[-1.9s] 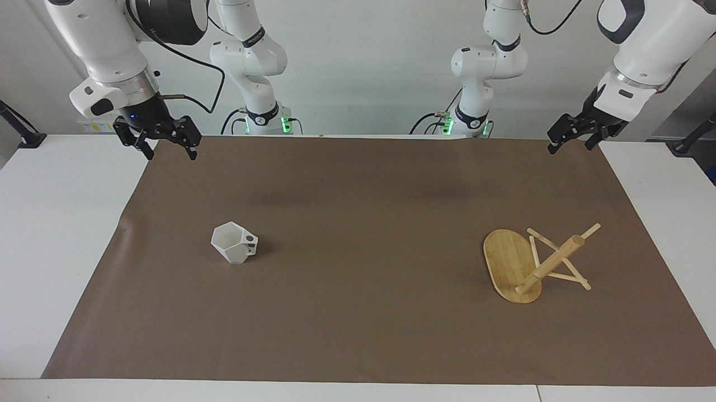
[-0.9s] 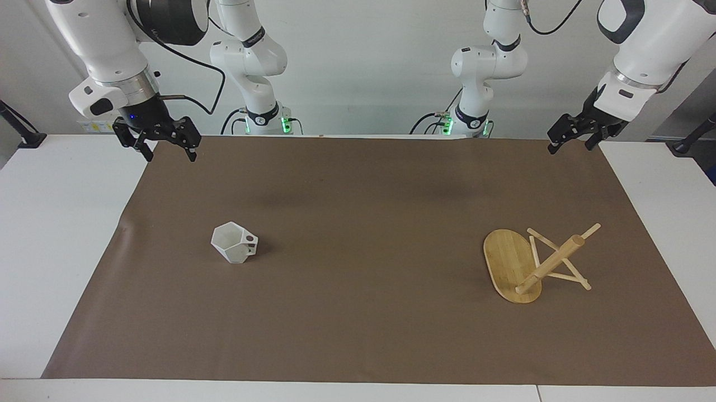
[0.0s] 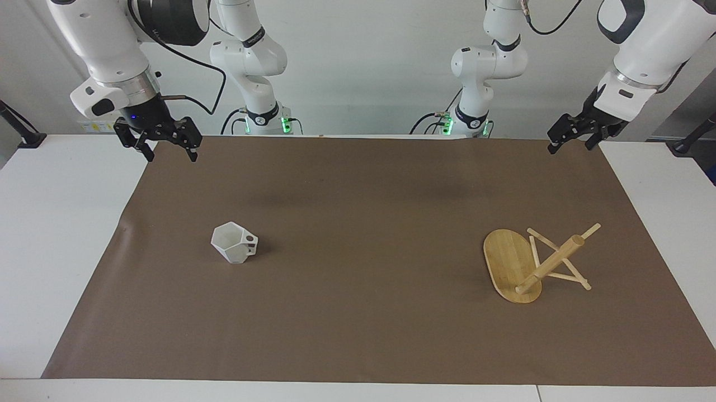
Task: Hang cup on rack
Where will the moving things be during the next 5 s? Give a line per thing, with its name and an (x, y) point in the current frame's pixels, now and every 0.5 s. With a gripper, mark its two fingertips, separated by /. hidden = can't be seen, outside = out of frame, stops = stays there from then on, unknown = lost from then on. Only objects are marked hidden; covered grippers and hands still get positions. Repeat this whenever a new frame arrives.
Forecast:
robot's right gripper: (155, 160)/(195, 160) (156, 160)/(196, 160) (155, 160)/(195, 160) (155, 160)/(195, 160) (154, 165)/(194, 165) (160, 186)/(199, 186) (175, 215)/(211, 215) (182, 229)/(217, 228) (191, 229)/(223, 231) stops

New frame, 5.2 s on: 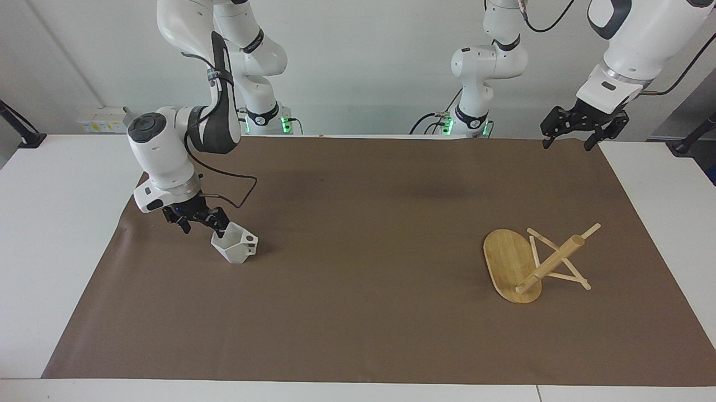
white hexagonal cup: (234, 242) (234, 242) (234, 242) (232, 243) (229, 243) (228, 243) (228, 243) (225, 241) (222, 236) (214, 217) (208, 196)
robot's left gripper: (547, 145)/(586, 147) (547, 145)/(586, 147) (548, 145)/(586, 147) (547, 145)/(586, 147) (548, 145)/(586, 147) (548, 144)/(585, 143) (541, 144)/(576, 140) (528, 144)/(554, 132) (510, 139)/(526, 123) (489, 132)/(497, 113) (482, 138)/(486, 117)
robot's right gripper: (193, 233)/(224, 237) (195, 236)/(224, 240) (200, 238)/(221, 241) (205, 239)/(218, 241) (209, 240)/(215, 241) (212, 241)/(213, 241) (212, 241)/(213, 241) (208, 238)/(209, 238) (200, 225)/(201, 225) (191, 203)/(193, 203) (185, 187)/(186, 187)

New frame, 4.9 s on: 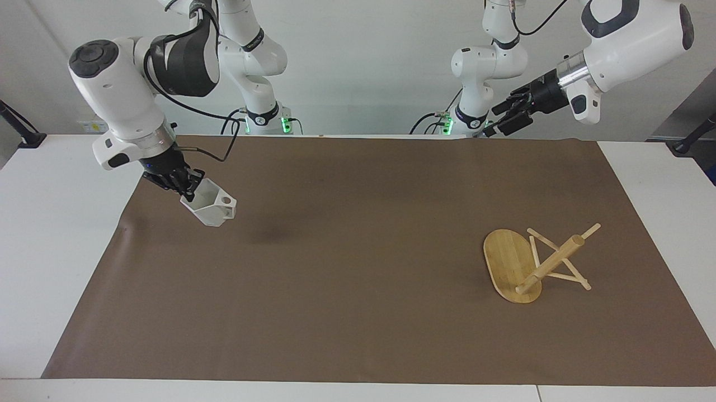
white hexagonal cup: (209, 202) (204, 178) (204, 165) (206, 162) (272, 157) (324, 144) (353, 136) (382, 132) (401, 128) stops
robot's left gripper: (483, 136)/(489, 115) (476, 143)/(474, 120) (462, 156)/(457, 128) (444, 161)/(438, 130) (444, 161)/(438, 131) (451, 168)/(441, 135) (449, 178)/(438, 143) (416, 170)/(410, 139) (412, 156)/(410, 128) (419, 152)/(419, 123) (423, 151)/(422, 122)
robot's right gripper: (186, 190)/(188, 190) (183, 173)/(185, 173) (183, 160)/(185, 160) (198, 158)/(200, 158) (251, 155)/(253, 154) (301, 145)/(303, 145) (341, 136)/(342, 136) (367, 132)/(369, 131) (379, 129)/(380, 129) stops

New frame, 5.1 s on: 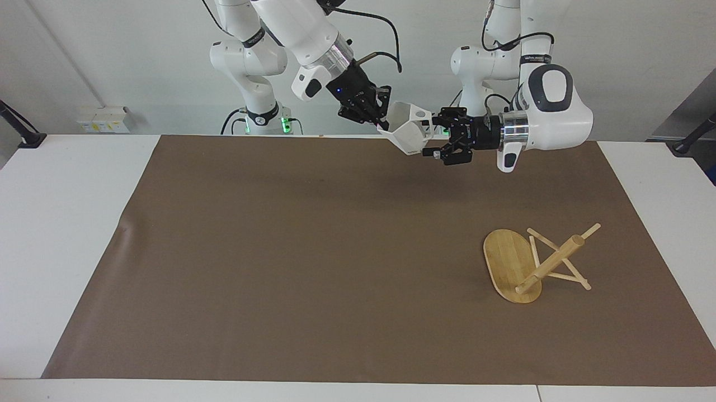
white hexagonal cup: (406, 127) (404, 130) (405, 130) (405, 130) (405, 130) (405, 129) (407, 129) (410, 132) (414, 148) (424, 165) (449, 194)
robot's left gripper: (423, 151)/(422, 122) (418, 154)/(416, 125) (424, 162)/(421, 132) (417, 160)/(413, 130) (409, 158)/(406, 128) (407, 154)/(405, 132) (407, 153)/(405, 131) (412, 156)/(409, 133) (420, 170)/(414, 146) (446, 199)/(433, 176) (467, 218)/(448, 199)
robot's right gripper: (384, 129)/(386, 129) (383, 131)/(384, 130) (383, 131)/(384, 130) (383, 131)/(384, 130) (383, 131)/(384, 130) (384, 130)/(385, 130) (383, 130)/(385, 130) (371, 132)/(395, 124) (365, 131)/(398, 121) (363, 132)/(396, 122) (341, 146)/(373, 135)

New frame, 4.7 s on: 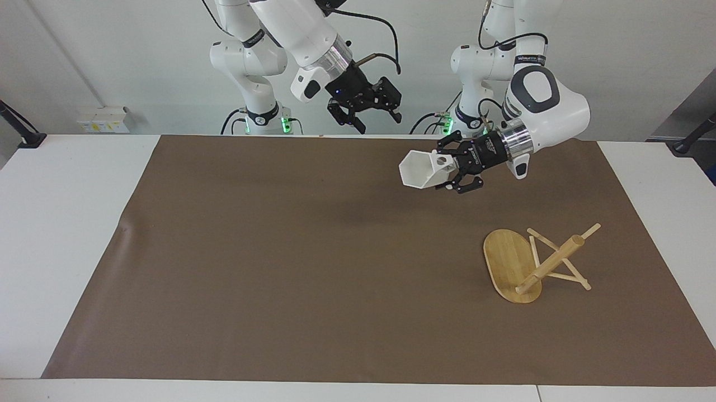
white hexagonal cup: (426, 169) (459, 207) (485, 228) (495, 235) (502, 238) (511, 242) (518, 246) (523, 249) (529, 250) (532, 251) (533, 256)
robot's left gripper: (450, 207)/(435, 185) (476, 223)/(456, 206) (493, 231)/(471, 216) (505, 237)/(480, 225) (513, 241)/(487, 230) (518, 243)/(492, 234) (521, 247)/(495, 238) (525, 247)/(500, 240) (529, 248)/(504, 243) (531, 248)/(507, 243) (541, 246)/(508, 240)
robot's right gripper: (358, 136)/(391, 125) (331, 152)/(363, 141) (298, 167)/(333, 158) (249, 179)/(285, 174) (205, 181)/(243, 180) (185, 167)/(223, 168) (172, 156)/(211, 157) (165, 146)/(204, 148) (144, 142)/(184, 145) stops

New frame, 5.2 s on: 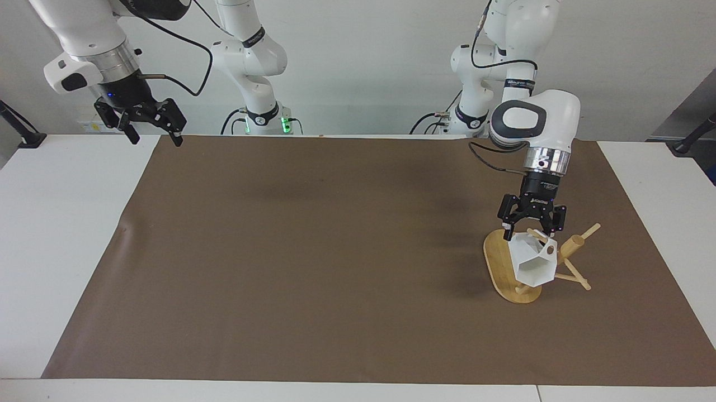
robot's left gripper: (544, 246)/(511, 240) (551, 246)/(517, 240) (564, 244)/(529, 238) (564, 244)/(526, 231) (570, 229)/(534, 209) (574, 216)/(546, 193) (564, 207)/(562, 187) (561, 193)/(583, 181) (558, 170)/(593, 166) (551, 157)/(589, 155) (547, 155)/(584, 154)

